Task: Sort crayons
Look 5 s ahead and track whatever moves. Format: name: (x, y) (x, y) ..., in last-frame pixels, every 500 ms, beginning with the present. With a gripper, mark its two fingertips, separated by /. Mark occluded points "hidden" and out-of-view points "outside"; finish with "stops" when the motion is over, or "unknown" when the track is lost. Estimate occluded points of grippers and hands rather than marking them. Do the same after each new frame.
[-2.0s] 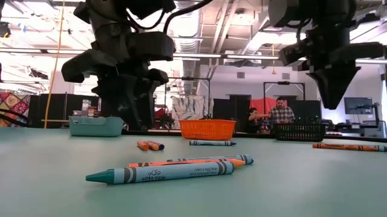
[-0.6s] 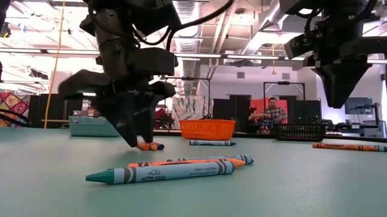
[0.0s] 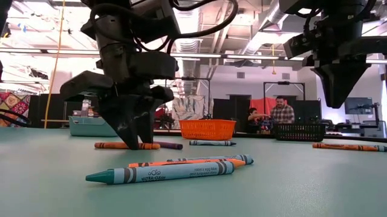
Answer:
orange crayon: (123, 146) (123, 146) (119, 146) (114, 146) (112, 146) (114, 146) (115, 146) (115, 146) (115, 146) (114, 147) (109, 140)
robot's left gripper: (137, 152)/(124, 155) (136, 152)/(123, 155) (136, 140)/(123, 143) (135, 141)/(122, 145) (133, 145)/(121, 149) (119, 148)/(119, 148) (132, 126)/(131, 126) (122, 109)/(122, 109) (116, 127)/(104, 129) (117, 156)/(107, 159) (110, 159)/(109, 159)
robot's right gripper: (338, 107)/(333, 105) (338, 107)/(333, 106) (337, 107)/(332, 106) (337, 107)/(332, 106) (337, 107)/(332, 106) (336, 107)/(332, 106) (336, 107)/(331, 106) (329, 107)/(325, 106) (325, 106)/(321, 105) (324, 106)/(320, 105) (322, 106)/(318, 105)

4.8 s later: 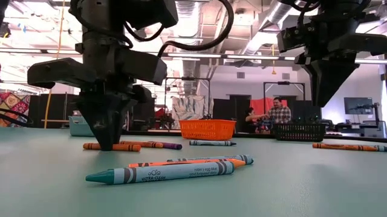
orange crayon: (112, 147) (105, 130) (103, 85) (103, 72) (110, 80) (124, 90) (138, 101) (177, 99) (198, 115) (204, 131) (204, 133)
robot's left gripper: (111, 159)/(110, 159) (101, 137)/(101, 137) (104, 84)/(104, 84) (107, 71)/(107, 71) (111, 83)/(111, 83) (100, 108)/(100, 108) (136, 102)/(136, 102) (179, 94)/(179, 94) (203, 113)/(203, 113) (201, 113)/(200, 114) (185, 109)/(181, 107)
robot's right gripper: (322, 106)/(318, 105) (322, 106)/(318, 105) (315, 102)/(311, 101) (314, 68)/(306, 70) (337, 62)/(325, 66) (328, 70)/(318, 74) (313, 61)/(306, 65) (311, 58)/(304, 64) (312, 58)/(306, 64) (313, 58)/(306, 64) (332, 53)/(323, 60)

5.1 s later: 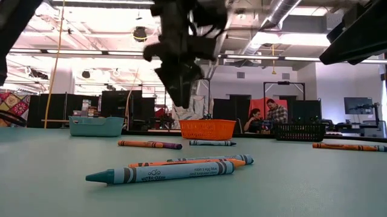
robot's left gripper: (186, 108)/(180, 107) (182, 75)/(171, 81) outside/(151, 2) (138, 58)/(131, 69) (136, 1)/outside outside outside outside outside outside outside
robot's right gripper: (334, 52)/(324, 60) (336, 65)/(327, 71) (335, 65)/(326, 70) (302, 72)/(296, 75) (272, 84)/(270, 84) (283, 119)/(283, 116) (311, 135)/(310, 130) (325, 131)/(322, 129) (341, 126)/(338, 124) (340, 141)/(338, 139) (348, 152)/(345, 150)

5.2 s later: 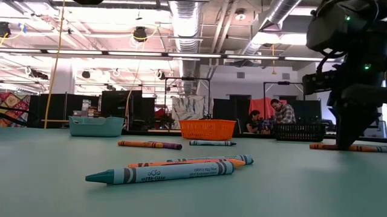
orange crayon: (343, 148) (348, 148) (353, 152) (359, 154) (348, 141) (333, 124) (303, 108) (228, 96) (205, 94) (206, 117) (207, 133)
teal crayon: (358, 148) (360, 148) hidden hidden hidden hidden (371, 153) stops
robot's left gripper: outside outside outside outside outside outside outside outside outside outside (168, 9)/outside
robot's right gripper: (346, 152)/(344, 151) (347, 150)/(345, 149) (345, 138)/(341, 137) (386, 123)/(371, 126) outside/(374, 169) (378, 170)/(377, 170) (306, 103)/(306, 102) (230, 100)/(230, 100) (205, 91)/(205, 91) (206, 111)/(208, 111) (226, 85)/(229, 87)

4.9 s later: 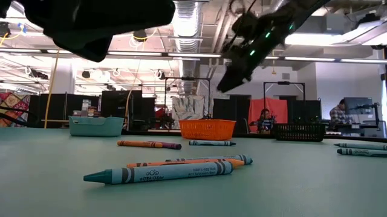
teal crayon: (371, 153) (371, 153) (371, 153) (371, 153) (372, 153) (364, 141) (340, 109) (316, 90) (301, 89) (304, 89) (299, 88)
robot's left gripper: (170, 5)/outside (166, 16)/outside (174, 23)/outside (175, 26)/outside (173, 33)/outside (173, 34)/outside (174, 35)/(154, 1) (174, 34)/(154, 1) (173, 38)/(153, 7) stops
robot's right gripper: (215, 90)/(219, 92) (321, 81)/(315, 88) outside/(376, 127) (386, 148)/(365, 148) (385, 169)/(371, 165) (386, 168)/(385, 168) (357, 124)/(357, 124) (303, 88)/(303, 88) (296, 90)/(296, 90) (298, 90)/(298, 90) (294, 89)/(294, 89)

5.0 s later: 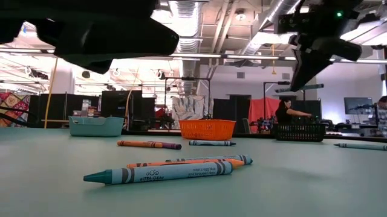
teal crayon: (299, 88) hidden hidden hidden hidden hidden hidden hidden hidden (119, 52) (107, 88)
robot's left gripper: (173, 38)/(154, 7) outside outside outside outside outside outside outside outside (133, 44)/(133, 44) (112, 90)/(112, 90)
robot's right gripper: (294, 89)/(294, 89) outside outside outside outside outside outside outside outside/(251, 2) (322, 72)/(307, 75) (346, 38)/(325, 55)

